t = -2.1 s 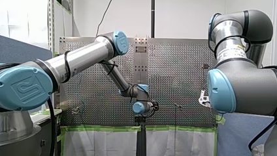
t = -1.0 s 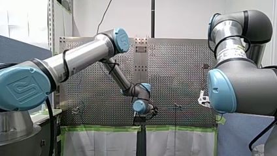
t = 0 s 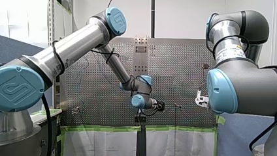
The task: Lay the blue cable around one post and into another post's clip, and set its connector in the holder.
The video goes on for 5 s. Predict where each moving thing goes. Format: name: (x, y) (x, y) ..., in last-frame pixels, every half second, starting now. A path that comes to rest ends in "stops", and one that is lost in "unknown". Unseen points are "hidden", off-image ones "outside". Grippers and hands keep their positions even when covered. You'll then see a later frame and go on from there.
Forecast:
robot's left gripper: (165, 107) (169, 104) (164, 108) (159, 115) (154, 115) (156, 112) (160, 112) stops

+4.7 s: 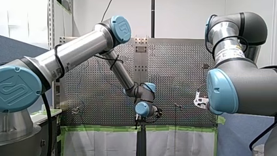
robot's left gripper: (161, 114) (161, 114) (161, 113) (160, 113) (161, 113) (161, 105) (155, 101) (149, 95) (143, 87) (135, 81) (126, 85)

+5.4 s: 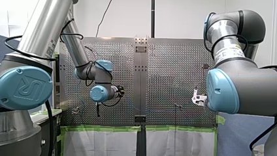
blue cable with connector: (137, 107) (138, 104) (140, 100) (143, 94) (144, 92) (145, 91) stops
robot's left gripper: (123, 91) (116, 100) (112, 104) (111, 104) stops
robot's right gripper: (204, 98) (197, 89) (192, 79) (197, 73) (201, 67) (203, 72) (205, 72) (203, 70) (206, 69) (212, 66) (213, 65)

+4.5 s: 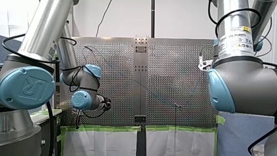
robot's right gripper: (212, 66) (213, 65) (212, 65) (209, 67) (207, 67) stops

